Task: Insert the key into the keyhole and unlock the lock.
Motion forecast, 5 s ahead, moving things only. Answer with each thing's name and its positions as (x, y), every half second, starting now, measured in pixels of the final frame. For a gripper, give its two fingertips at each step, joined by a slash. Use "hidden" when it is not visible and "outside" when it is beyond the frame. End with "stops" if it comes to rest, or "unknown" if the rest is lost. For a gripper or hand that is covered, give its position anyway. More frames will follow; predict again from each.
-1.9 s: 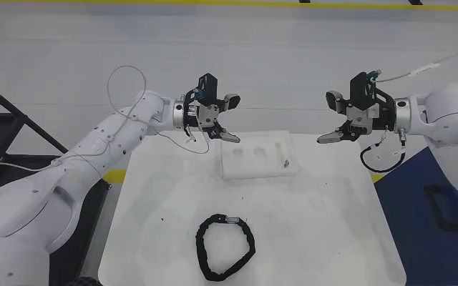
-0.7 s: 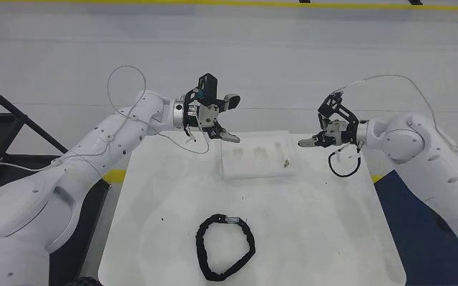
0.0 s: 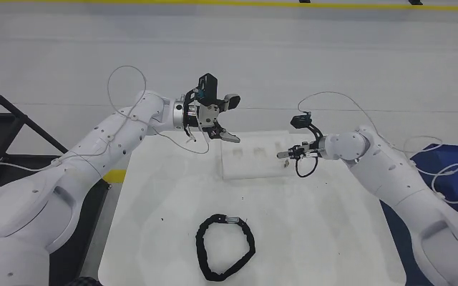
small metal key: (286, 164) (286, 164) (286, 164) (286, 164) (286, 164) (285, 165) (284, 161) (284, 161) (283, 164) (312, 151) (312, 151)
robot's left gripper: (239, 97)/(239, 142) (239, 97)/(239, 142) (239, 97)/(239, 142) (239, 97)/(239, 142) (239, 97)/(239, 142) (239, 97)/(239, 142) (239, 97)/(239, 142) (239, 97)/(239, 142) (239, 97)/(239, 142) (239, 97)/(239, 142) (243, 113)/(242, 157)
robot's right gripper: (276, 156)/(300, 150) (272, 160)/(296, 154) (267, 163)/(292, 157) (267, 168)/(294, 161) (277, 166)/(287, 163) (283, 165)/(284, 165) (284, 160)/(285, 159) (280, 155)/(281, 155) (286, 160)/(286, 159) (314, 148)/(315, 148) (315, 148)/(315, 148)

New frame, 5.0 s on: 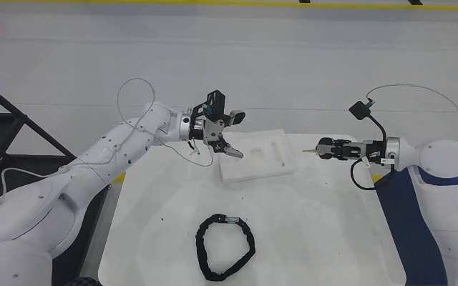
small metal key: (312, 151) (312, 151) (312, 151) (312, 151) (312, 151) (312, 151) (312, 151) (312, 151) (310, 152) (305, 163) (299, 172)
black chain lock: (225, 247) (225, 247) (225, 247) (225, 247) (225, 247) (225, 247) (225, 247) (225, 247) (230, 242) (245, 217) (256, 204)
robot's left gripper: (243, 113)/(242, 157) (242, 153)/(232, 195) (234, 186)/(218, 226) (234, 186)/(217, 226) (234, 184)/(219, 225) (230, 193)/(223, 235) (232, 199)/(227, 239) (233, 217)/(232, 219) (243, 212)/(243, 214) (258, 202)/(257, 204) (270, 188)/(270, 190)
robot's right gripper: (315, 148)/(315, 148) (315, 148)/(315, 148) (315, 148)/(315, 148) (315, 148)/(315, 148) (315, 148)/(315, 148) (315, 148)/(315, 148) (315, 148)/(315, 148) (315, 148)/(315, 148) (315, 148)/(315, 148) (308, 160)/(308, 160) (299, 169)/(299, 169)

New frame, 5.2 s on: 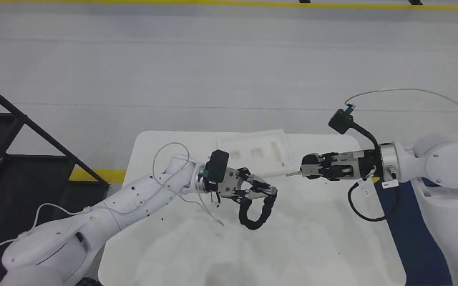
small metal key: (297, 173) (296, 176) (295, 179) (293, 181) (292, 177) (292, 176) (292, 175) (291, 174) (289, 173) stops
black chain lock: (258, 207) (262, 201) (267, 196) (266, 194) (265, 193) (265, 193) (264, 192) (264, 192) stops
robot's left gripper: (270, 188)/(270, 190) (267, 185)/(267, 186) (277, 181)/(277, 183) (280, 178)/(280, 180) (279, 176)/(279, 177) (280, 174)/(280, 176) (278, 173)/(279, 175) stops
robot's right gripper: (299, 169)/(299, 169) (299, 173)/(299, 172) (296, 177)/(296, 176) (293, 179)/(294, 178) (294, 176)/(294, 175) (293, 175)/(294, 174) (293, 173)/(294, 172) (288, 171)/(289, 170) (288, 170)/(289, 169) stops

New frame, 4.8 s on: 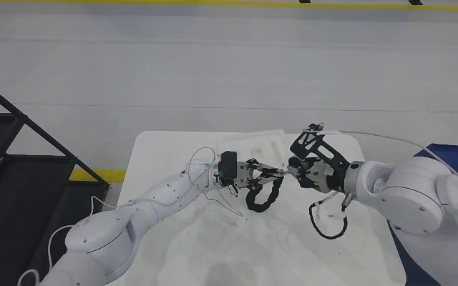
small metal key: (287, 172) (287, 169) (286, 170) (285, 169) (285, 167) (286, 167) (287, 170) (287, 170) (287, 173) (289, 182) (289, 201)
black chain lock: (264, 190) (266, 187) (266, 187) (265, 188) (261, 188) (259, 189) (261, 191) (261, 190) (262, 192) (264, 196) (262, 205)
robot's left gripper: (278, 171)/(278, 173) (277, 169)/(277, 170) (277, 166)/(277, 168) (277, 166)/(278, 168) (273, 159)/(274, 160) (274, 171)/(274, 172) (275, 172)/(275, 173) (274, 170)/(274, 172) (276, 174)/(276, 175) (282, 183)/(282, 185) (273, 189)/(273, 191)
robot's right gripper: (286, 168)/(287, 167) (285, 163)/(286, 162) (284, 160)/(285, 160) (280, 160)/(287, 153) (289, 192)/(303, 136) (296, 196)/(302, 141) (287, 186)/(289, 152) (286, 177)/(287, 161) (285, 173)/(285, 172) (292, 179)/(292, 178) (297, 195)/(308, 167)

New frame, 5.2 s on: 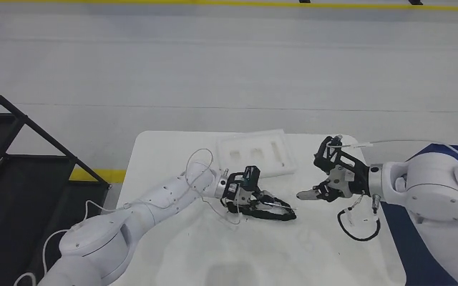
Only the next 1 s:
small metal key: (288, 209) (282, 226) (282, 226)
black chain lock: (262, 208) (260, 218) (260, 217)
robot's left gripper: (274, 203)/(273, 204) (277, 194)/(272, 225) (250, 118)/(251, 158)
robot's right gripper: (298, 200)/(314, 161) (291, 188)/(309, 149) (291, 157)/(306, 115)

